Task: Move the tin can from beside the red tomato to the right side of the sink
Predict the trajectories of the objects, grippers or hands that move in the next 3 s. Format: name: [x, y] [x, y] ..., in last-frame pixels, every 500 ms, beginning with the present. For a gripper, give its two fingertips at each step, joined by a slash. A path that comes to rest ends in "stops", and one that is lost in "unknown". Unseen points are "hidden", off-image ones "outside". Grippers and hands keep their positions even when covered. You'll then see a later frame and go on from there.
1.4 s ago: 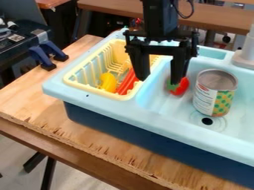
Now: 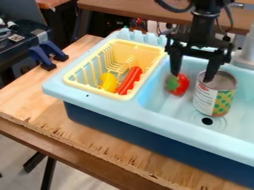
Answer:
pineapple tin can: [215, 93] [215, 93] [215, 93] [226, 95] [243, 106] [250, 113] [250, 115]
black robot gripper: [175, 76]/[206, 82] [179, 80]/[211, 87] [189, 84]/[219, 90] [208, 90]/[236, 94] [224, 103]/[251, 105] [227, 109]/[253, 111] [217, 105]/[253, 109]

